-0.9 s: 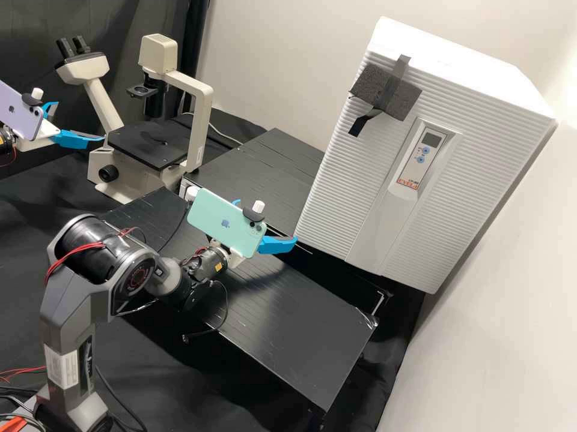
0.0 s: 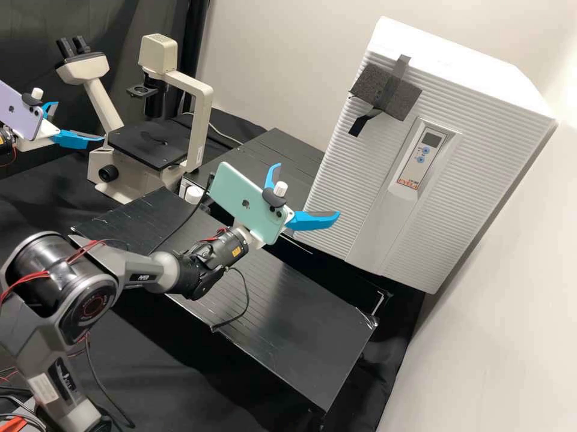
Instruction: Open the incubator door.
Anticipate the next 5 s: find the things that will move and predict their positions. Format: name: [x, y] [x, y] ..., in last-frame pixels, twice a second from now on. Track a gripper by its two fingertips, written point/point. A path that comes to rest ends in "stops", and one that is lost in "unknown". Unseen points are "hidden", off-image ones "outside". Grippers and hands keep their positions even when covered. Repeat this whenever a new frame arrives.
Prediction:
white ribbed incubator door: [415, 175] [415, 175] [415, 175] [415, 175] [415, 175] [415, 175] [415, 175] [415, 175] [415, 175] [418, 183] [422, 191]
robot's right gripper: [335, 218]/[274, 168] [367, 194]/[307, 138] [372, 197]/[315, 141] [375, 194]/[318, 141] [368, 182]/[333, 150] [366, 182]/[332, 150] [364, 181]/[330, 151] [363, 179]/[328, 150] [362, 189]/[325, 159] [359, 188]/[321, 159] [348, 203]/[311, 167]

